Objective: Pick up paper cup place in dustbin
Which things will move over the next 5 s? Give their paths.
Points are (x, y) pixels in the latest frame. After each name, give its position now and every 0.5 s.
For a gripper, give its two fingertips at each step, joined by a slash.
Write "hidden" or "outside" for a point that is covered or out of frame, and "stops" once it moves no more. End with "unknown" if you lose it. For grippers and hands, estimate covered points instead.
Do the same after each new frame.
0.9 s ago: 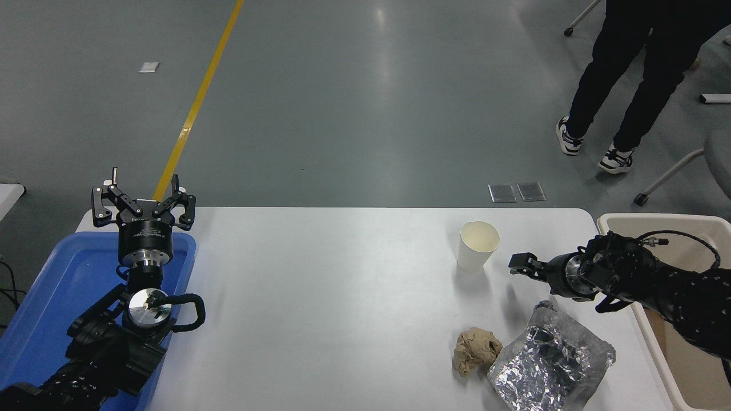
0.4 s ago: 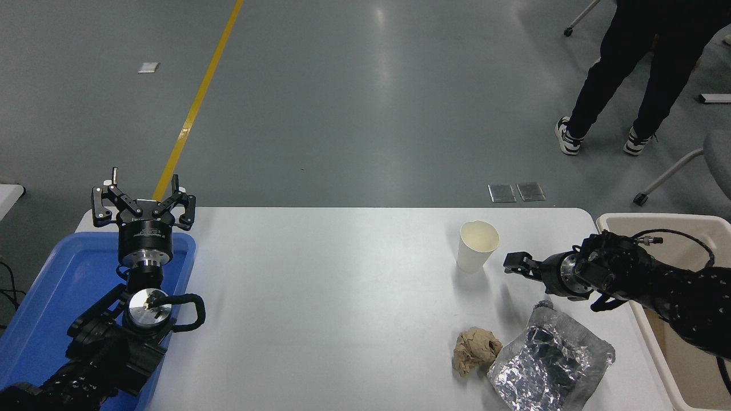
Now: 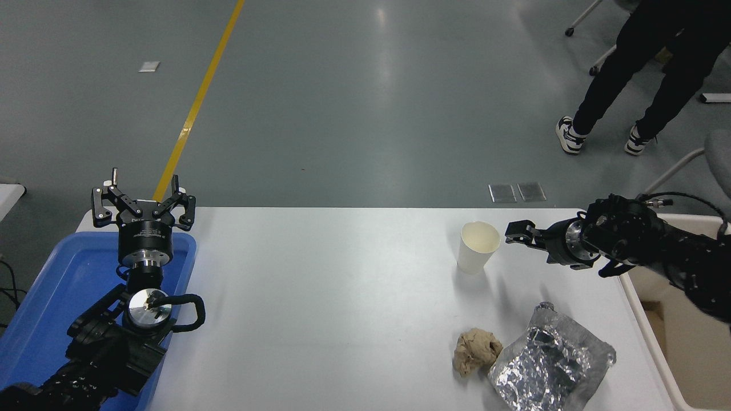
white paper cup: (477, 245) (477, 245) (477, 245) (477, 245) (477, 245) (477, 245) (477, 245) (489, 236) (494, 222) (522, 168) (546, 102)
robot's right gripper: (516, 231)/(553, 249) (574, 115)/(625, 128) (527, 215)/(584, 208) (491, 269)/(551, 266) (475, 243)/(528, 243) (476, 216)/(520, 218) (474, 236)/(508, 239) (502, 241)/(502, 241) (506, 228)/(506, 228) (539, 162)/(539, 162) (597, 101)/(597, 101)

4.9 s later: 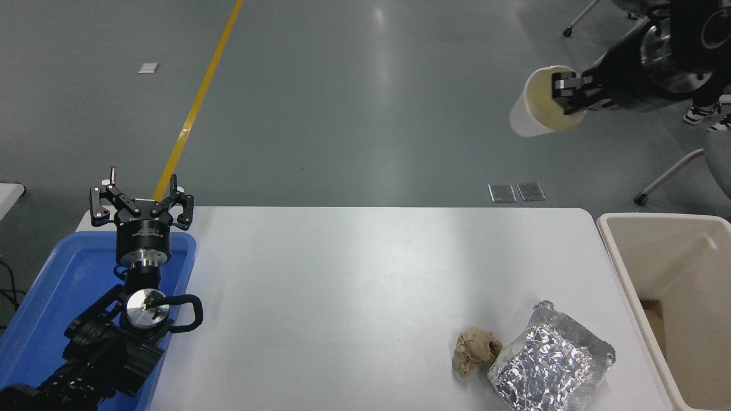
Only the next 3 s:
white paper cup: (546, 102) hidden hidden hidden (718, 339) hidden hidden
robot's right gripper: (574, 106)/(574, 106) outside outside outside outside (708, 316)/outside (690, 234)/outside

